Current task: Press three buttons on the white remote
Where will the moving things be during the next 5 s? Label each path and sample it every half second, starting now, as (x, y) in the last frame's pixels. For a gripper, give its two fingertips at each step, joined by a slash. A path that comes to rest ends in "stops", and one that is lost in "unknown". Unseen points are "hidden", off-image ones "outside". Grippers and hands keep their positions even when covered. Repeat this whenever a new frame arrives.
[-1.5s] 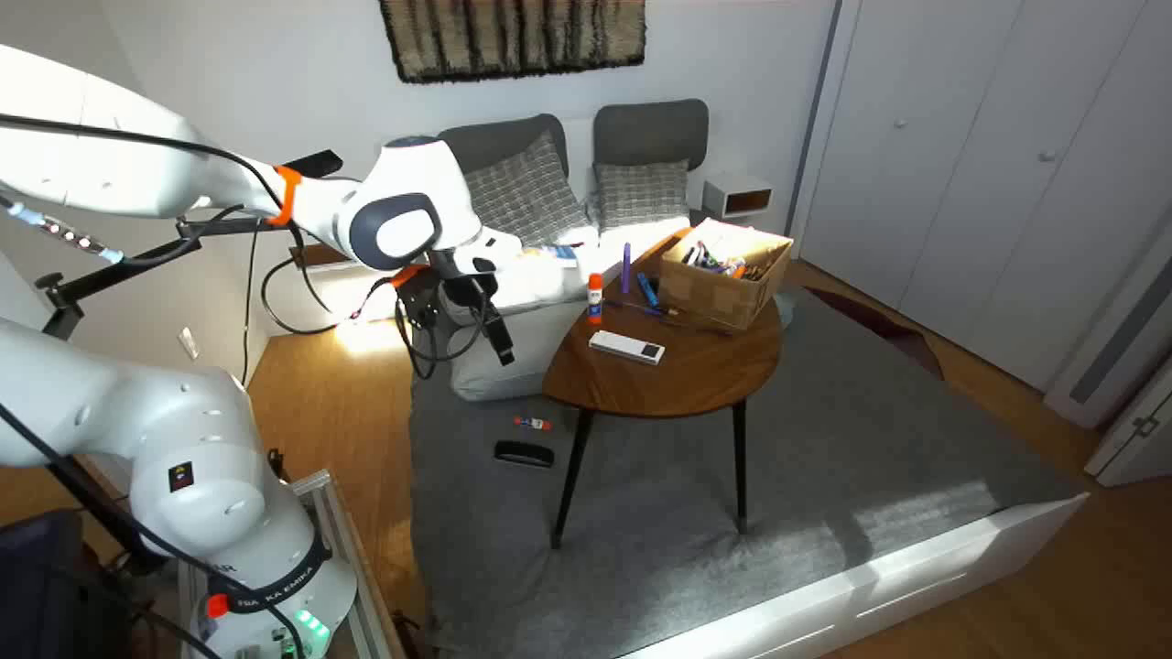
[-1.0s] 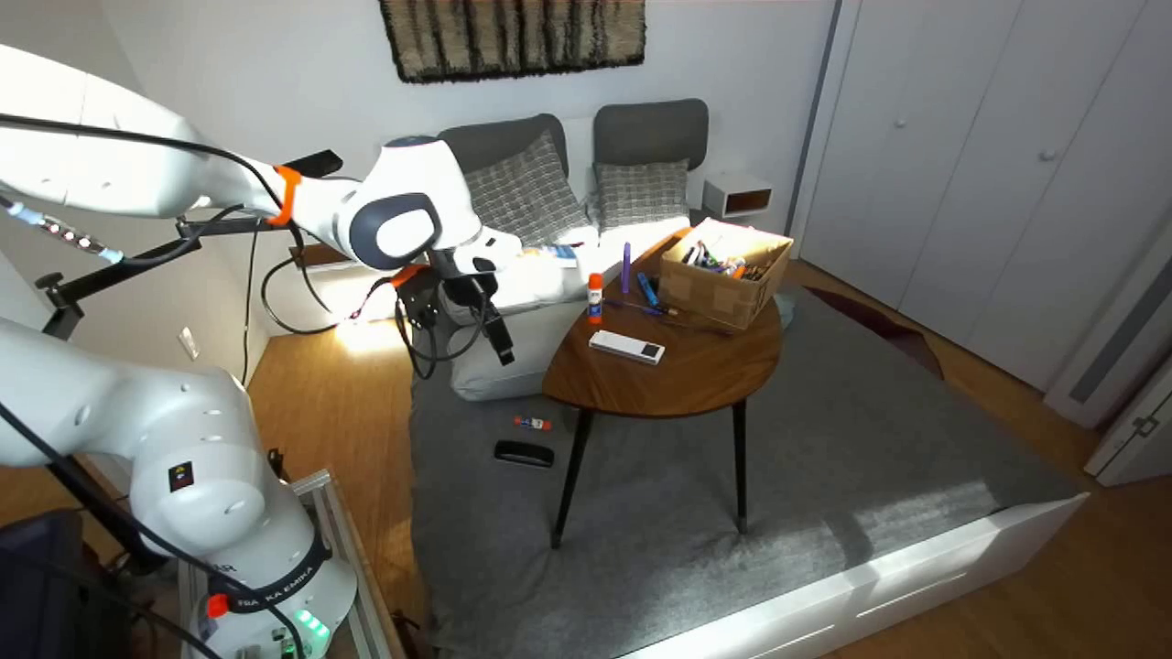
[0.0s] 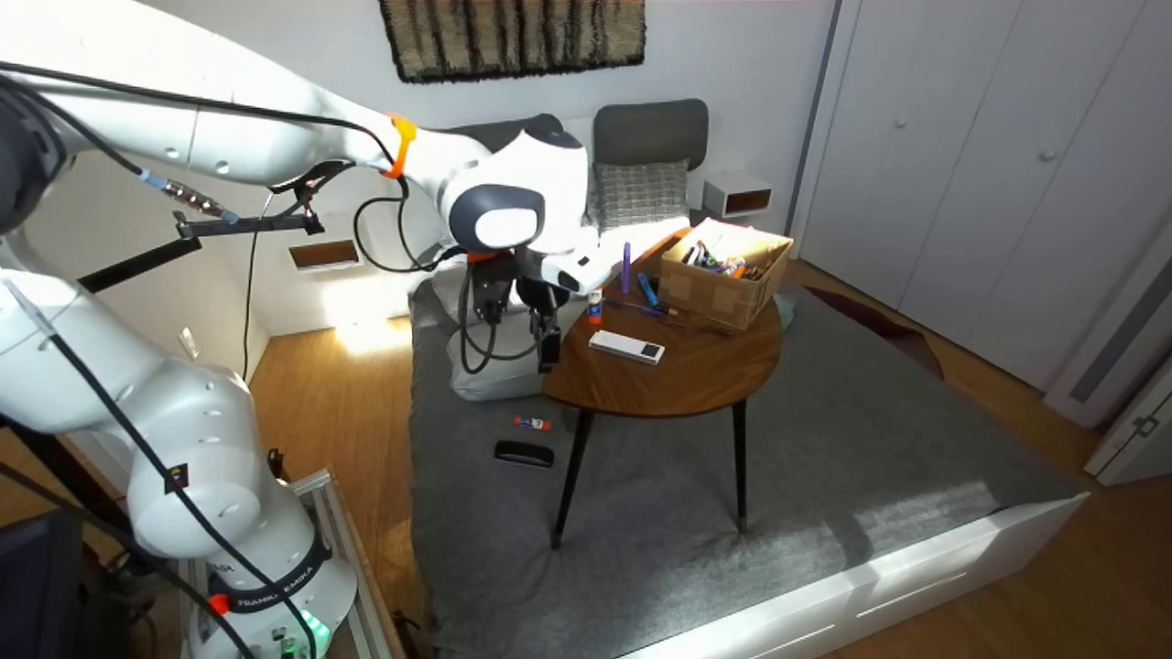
gripper: (545, 373)/(537, 337) (558, 339)/(558, 302) (572, 338)/(573, 302) (576, 339)/(584, 312) (595, 339)/(600, 331) (610, 334)/(610, 334) stops

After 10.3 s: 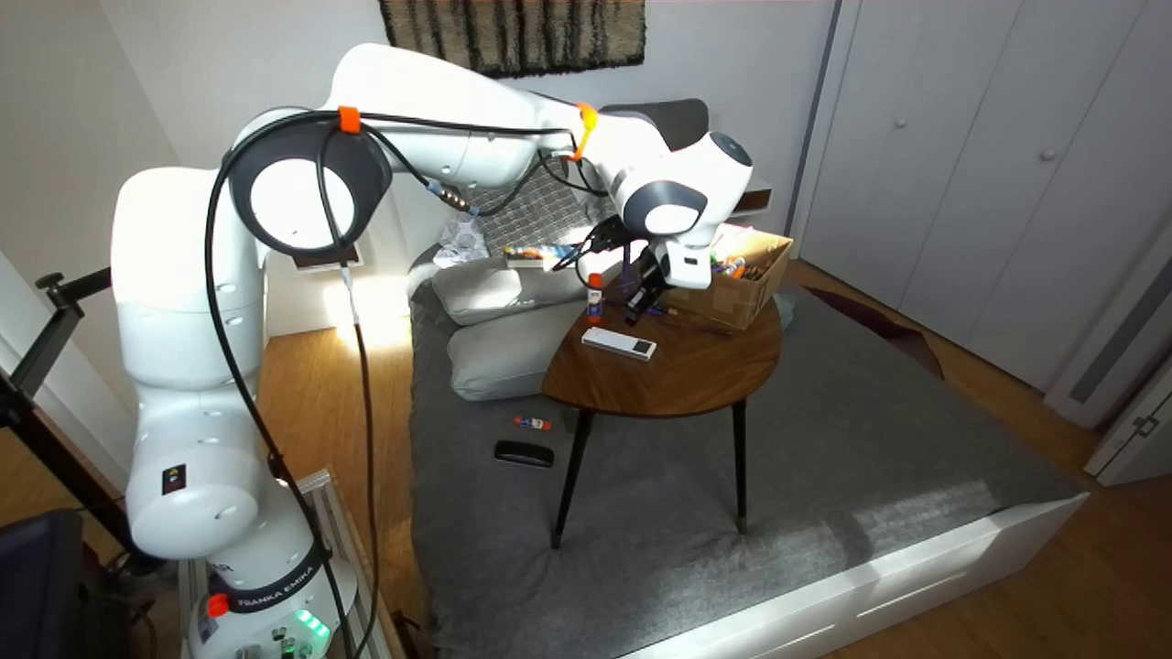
gripper: (631, 326)/(631, 326) (629, 326)/(629, 326) (625, 331)/(625, 331) (626, 335)/(626, 334) (627, 336)/(628, 336) (628, 341)/(628, 340) (628, 341)/(628, 340) (627, 342)/(627, 342) (634, 338)/(635, 338) (637, 315)/(638, 314) (631, 303)/(638, 294)

